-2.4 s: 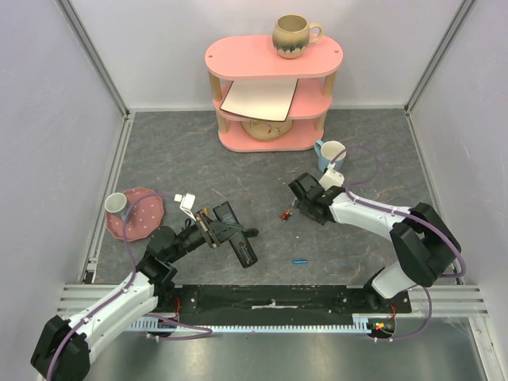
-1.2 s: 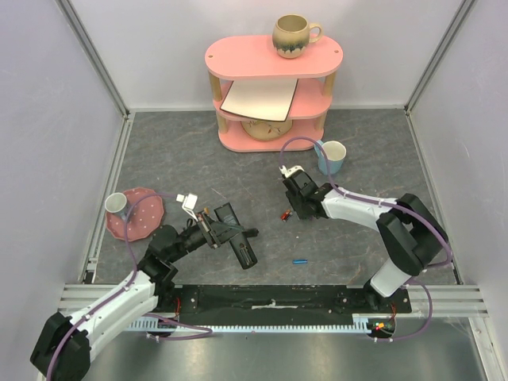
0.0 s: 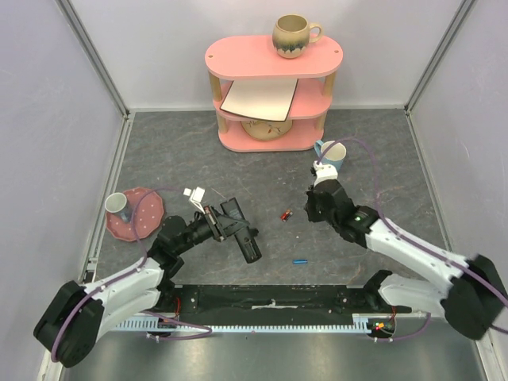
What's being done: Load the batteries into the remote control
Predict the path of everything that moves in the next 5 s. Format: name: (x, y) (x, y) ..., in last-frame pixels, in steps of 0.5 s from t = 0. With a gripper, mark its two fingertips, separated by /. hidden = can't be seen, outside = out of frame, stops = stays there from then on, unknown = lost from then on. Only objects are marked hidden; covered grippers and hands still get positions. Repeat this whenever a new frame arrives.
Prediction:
black remote control: (240, 230) (249, 216) (251, 212) stops
blue and purple battery: hidden (279, 218) (266, 221) (263, 223) (263, 224) hidden hidden hidden hidden hidden hidden
robot's left gripper: (247, 221)/(248, 221) (254, 203)/(255, 203) stops
robot's right gripper: (307, 207)/(307, 207) (281, 212)/(281, 212) (261, 217)/(261, 217) (258, 217)/(258, 217) (259, 220)/(259, 220) (258, 224)/(258, 224) (258, 226)/(258, 226) (257, 222)/(259, 222) (254, 223)/(258, 221) (247, 222)/(261, 214) (256, 202)/(277, 195)

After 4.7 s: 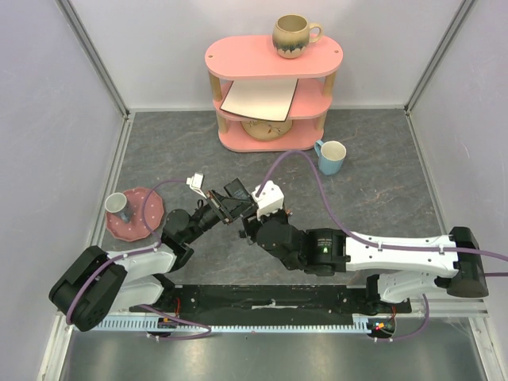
blue and purple battery: hidden hidden (266, 229) (267, 227) (267, 227) (267, 227) (266, 226) (266, 226) (264, 229) (260, 233) (256, 237)
robot's right gripper: (244, 218)/(262, 208) (271, 194)/(293, 191) (258, 211)/(274, 211) (255, 219)/(269, 219) (257, 218)/(270, 221) (258, 218)/(269, 221) (258, 219)/(267, 222) (259, 220)/(265, 223) (258, 223)/(263, 224) (255, 213)/(269, 214) (280, 200)/(300, 198)

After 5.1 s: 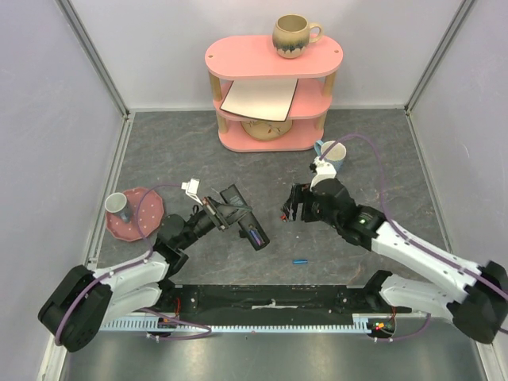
black remote control: (245, 217) (237, 226) stops
blue and purple battery: (256, 237) (248, 246) stops
black and silver battery: (287, 216) (287, 217) (286, 219) (285, 219) hidden hidden hidden hidden (290, 218) (301, 215) hidden
robot's left gripper: (250, 207)/(250, 207) (241, 215)/(241, 215) stops
robot's right gripper: (283, 207)/(303, 205) (294, 221)/(307, 219) (288, 215)/(299, 214) (289, 217)/(299, 215) (280, 212)/(296, 206) (279, 217)/(294, 207) (279, 217)/(291, 209) (281, 216)/(290, 210) (288, 211)/(298, 209) (304, 212)/(314, 217) (306, 213)/(315, 219)

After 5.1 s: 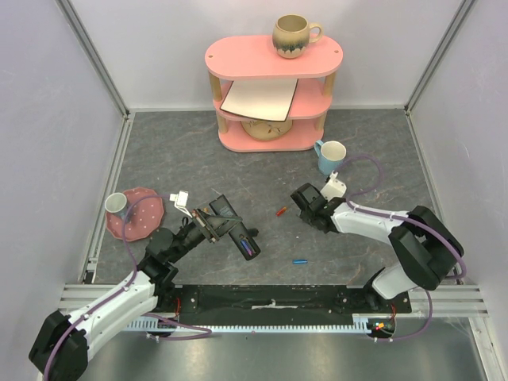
blue and purple battery: (246, 248) (246, 248) (246, 248) (246, 248) (246, 248) (246, 248) (247, 248) (251, 247) (254, 244) (253, 239) (252, 237)
black and silver battery: hidden (306, 222) (308, 221) hidden hidden hidden (298, 213) (285, 220) (265, 232) (262, 236) (259, 236)
robot's right gripper: (305, 213)/(315, 218) (297, 206)/(317, 211) (297, 217)/(309, 212) (301, 221)/(308, 218) (301, 222)/(306, 221) (303, 226)/(308, 225) (305, 226)/(305, 226) (282, 198)/(282, 198) (270, 234)/(270, 234) (268, 240)/(268, 240) (265, 239)/(265, 239)

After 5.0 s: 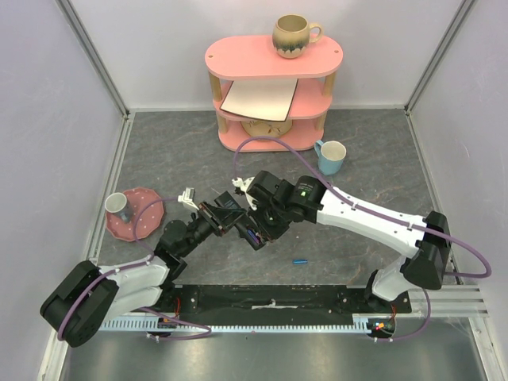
robot's right gripper: (265, 239)/(265, 239) (263, 237)/(263, 237) (259, 235)/(263, 232) (253, 230)/(263, 221) (265, 221)/(281, 209) (275, 233)/(290, 216) (270, 248)/(277, 230) (266, 249)/(273, 234) (264, 249)/(271, 234) (264, 253)/(269, 235) (263, 248)/(270, 232)

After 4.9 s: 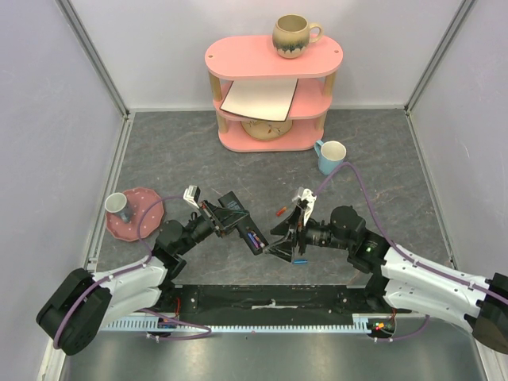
robot's right gripper: (264, 249)/(270, 232) (261, 246)/(268, 231) (259, 245)/(264, 235) (258, 244)/(260, 239) (258, 244)/(259, 241) (257, 244)/(257, 243) (255, 245)/(255, 245) (255, 244)/(256, 244) (254, 247)/(257, 247) (253, 235)/(257, 233) (253, 240)/(257, 237)

